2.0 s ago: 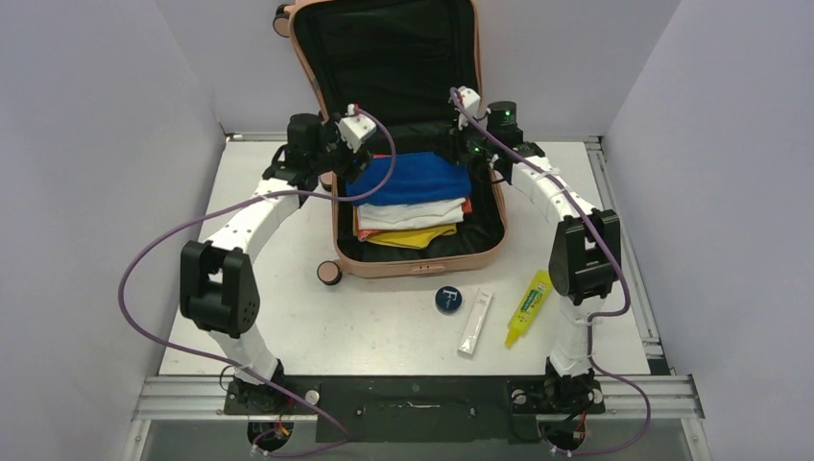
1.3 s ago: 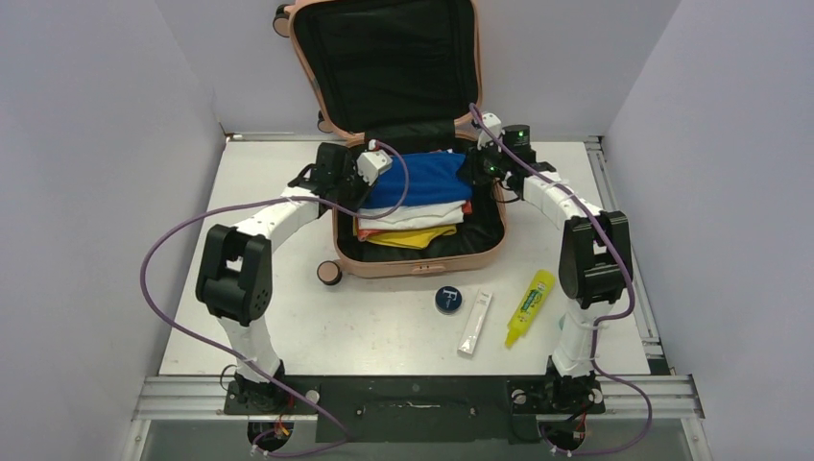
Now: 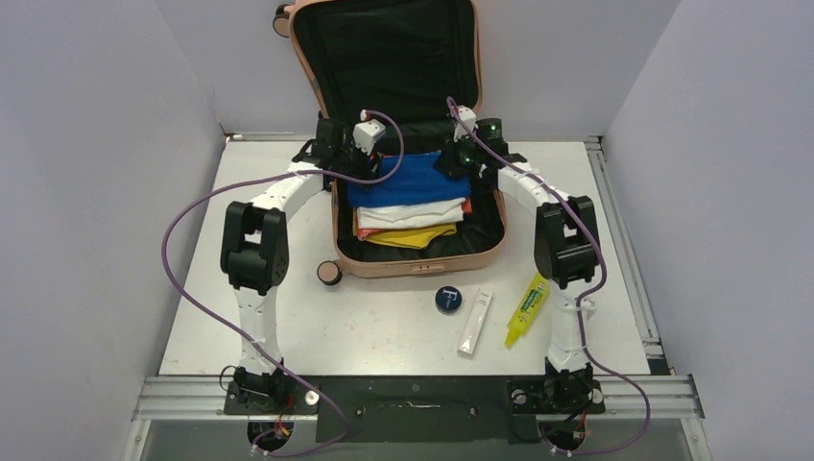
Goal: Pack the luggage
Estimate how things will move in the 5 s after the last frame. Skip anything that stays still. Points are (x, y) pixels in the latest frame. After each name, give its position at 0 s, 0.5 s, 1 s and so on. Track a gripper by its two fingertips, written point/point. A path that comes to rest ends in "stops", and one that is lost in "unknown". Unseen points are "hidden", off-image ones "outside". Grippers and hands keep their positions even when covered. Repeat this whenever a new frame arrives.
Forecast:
robot's left gripper: (365, 171)/(378, 180) (358, 165)/(377, 178) (370, 163)/(390, 186) (357, 192)/(377, 213) (342, 152)/(366, 182) (308, 236)/(330, 270) (301, 260)/(320, 294) (298, 257)/(319, 290) (299, 256)/(320, 289) (296, 256)/(318, 287) (293, 250)/(317, 280)
robot's right gripper: (437, 165)/(437, 165) (442, 157)/(444, 156) (436, 147)/(437, 146) (444, 183)/(445, 183) (463, 163)/(481, 131) (486, 293)/(474, 254) (526, 306)/(515, 270) (543, 310)/(527, 279) (535, 320)/(515, 291) (522, 308)/(515, 297) (503, 267)/(497, 254)

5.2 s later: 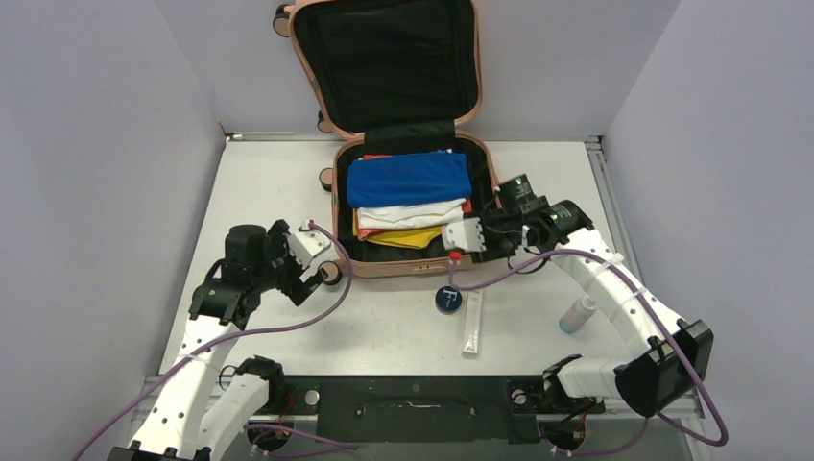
robot's right gripper: (487, 243)/(484, 228) (472, 163)/(484, 157) (474, 164)/(486, 164) (471, 174)/(483, 174) (471, 157)/(497, 152) (538, 225)/(564, 193) (561, 306)/(565, 269) (572, 332)/(569, 296) (589, 340)/(584, 303) (601, 335)/(597, 300) (591, 313)/(589, 298)

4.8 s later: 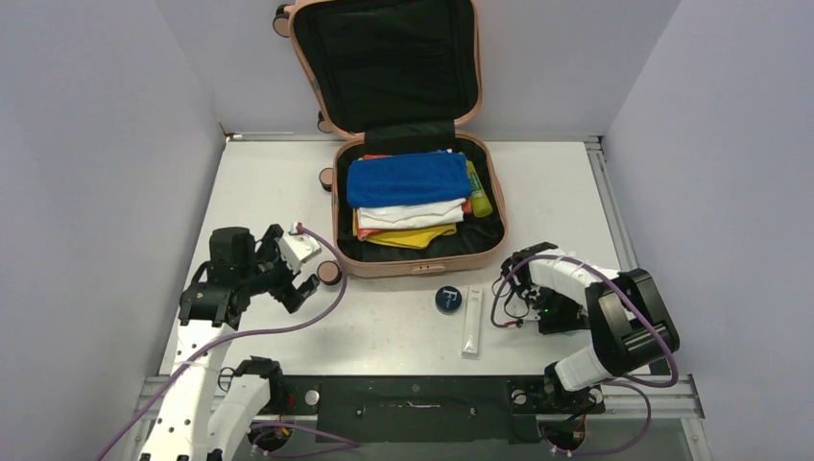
pink and teal spray bottle: (577, 318) hidden hidden (488, 160) (484, 169) (478, 175) (475, 180) stops
robot's left gripper: (292, 256)/(315, 287) (294, 256)/(316, 287) (291, 255)/(315, 286) (291, 255)/(314, 285) (292, 257)/(315, 286) (292, 256)/(315, 286) (294, 250)/(317, 282) (335, 238)/(347, 278) (393, 272)/(386, 311) (319, 266)/(332, 303) (302, 267)/(323, 297)
robot's right gripper: (598, 323)/(596, 307) (561, 252)/(562, 235) (491, 198)/(500, 185) (490, 164)/(504, 161) (474, 176)/(488, 175) (469, 181)/(482, 180) (464, 179)/(486, 177) (486, 156)/(517, 147) (520, 273)/(519, 235) (491, 338)/(464, 310) (486, 335)/(456, 313)

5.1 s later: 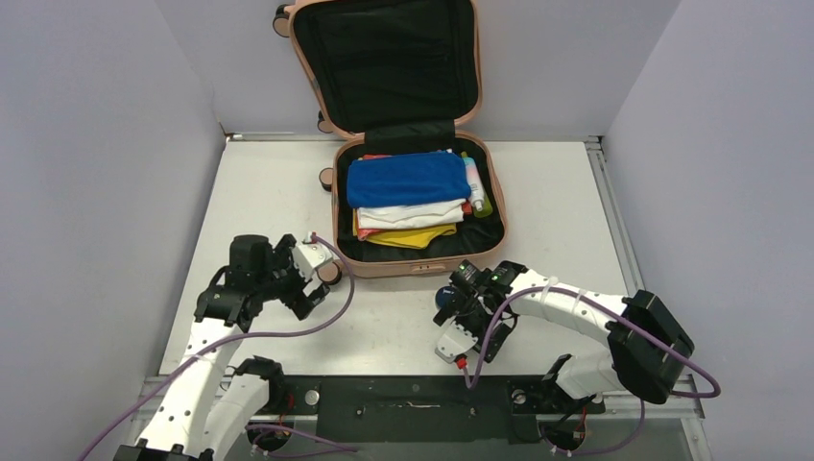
robot's left gripper: (302, 266)/(323, 296) (302, 264)/(324, 293) (302, 263)/(324, 293) (303, 263)/(325, 293) (302, 262)/(325, 292) (306, 262)/(327, 292) (373, 237)/(375, 277) (447, 283)/(424, 313) (458, 288)/(431, 311) (459, 291)/(432, 310) (454, 296)/(435, 309)
robot's right gripper: (486, 336)/(456, 314) (481, 335)/(469, 325) (466, 312)/(462, 307) (444, 260)/(443, 253) (414, 225)/(415, 218) (419, 251)/(419, 240) (442, 228)/(450, 196) (520, 212)/(542, 188) (517, 215)/(536, 191) (512, 218)/(531, 194) (510, 219)/(528, 194)

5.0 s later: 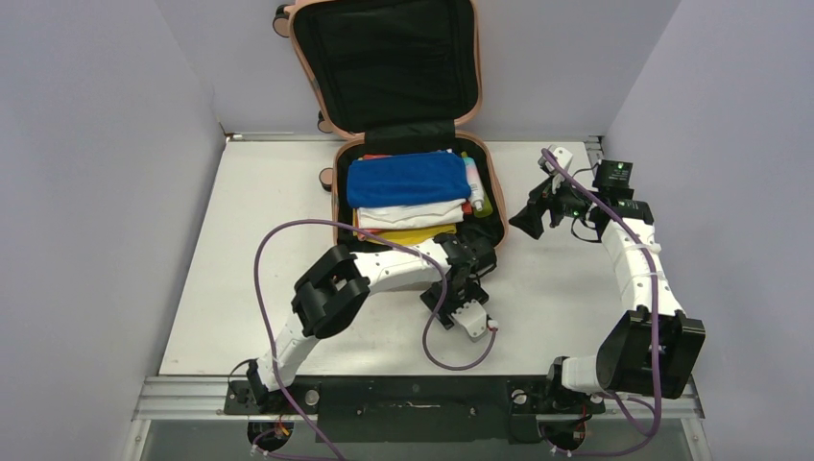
robot's left gripper: (453, 296)/(435, 309) (457, 283)/(441, 301) (430, 209)/(423, 234) (391, 225)/(386, 247) (384, 240)/(378, 261) (388, 219)/(382, 252) (346, 119)/(363, 158) (239, 24)/(282, 42) (254, 22)/(289, 36) (270, 19)/(294, 32) (296, 37)/(296, 38)
robot's right gripper: (510, 219)/(528, 194) (512, 213)/(532, 190) (518, 205)/(542, 183) (518, 205)/(542, 184) (518, 205)/(541, 184) stops

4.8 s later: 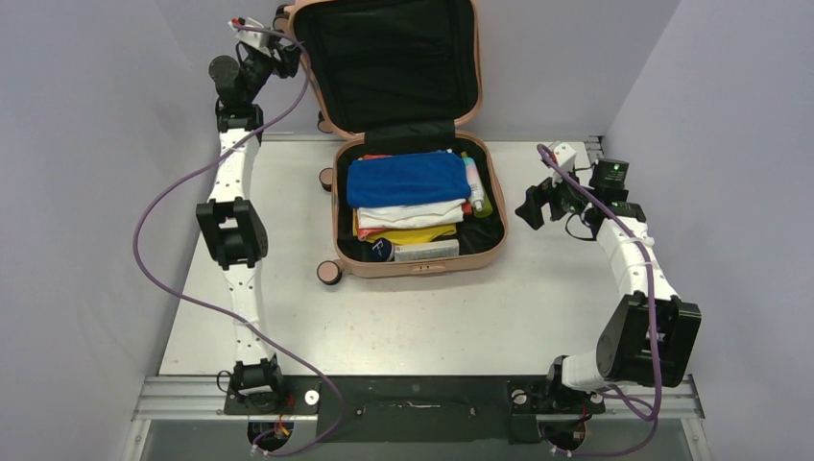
pink hard-shell suitcase: (402, 140) (404, 140) (406, 139) (409, 140) (411, 147) (412, 153) (412, 158) (413, 164) (414, 169) (414, 175) (415, 180)
robot's left gripper: (285, 33)/(301, 42) (298, 37)/(298, 37) (302, 41)/(303, 42) (310, 58)/(311, 59) (315, 117)/(317, 119) (325, 183)/(325, 183) (323, 206)/(323, 206) (308, 211)/(311, 213) (328, 237)/(335, 266) (323, 220)/(332, 244) (318, 199)/(328, 237)
robot's right gripper: (517, 210)/(541, 190) (513, 211)/(536, 191) (508, 199)/(532, 185) (514, 187)/(543, 177) (514, 171)/(542, 165) (525, 175)/(555, 172) (518, 189)/(546, 185) (513, 198)/(542, 188) (516, 203)/(547, 190) (512, 211)/(541, 197) (511, 213)/(540, 200)

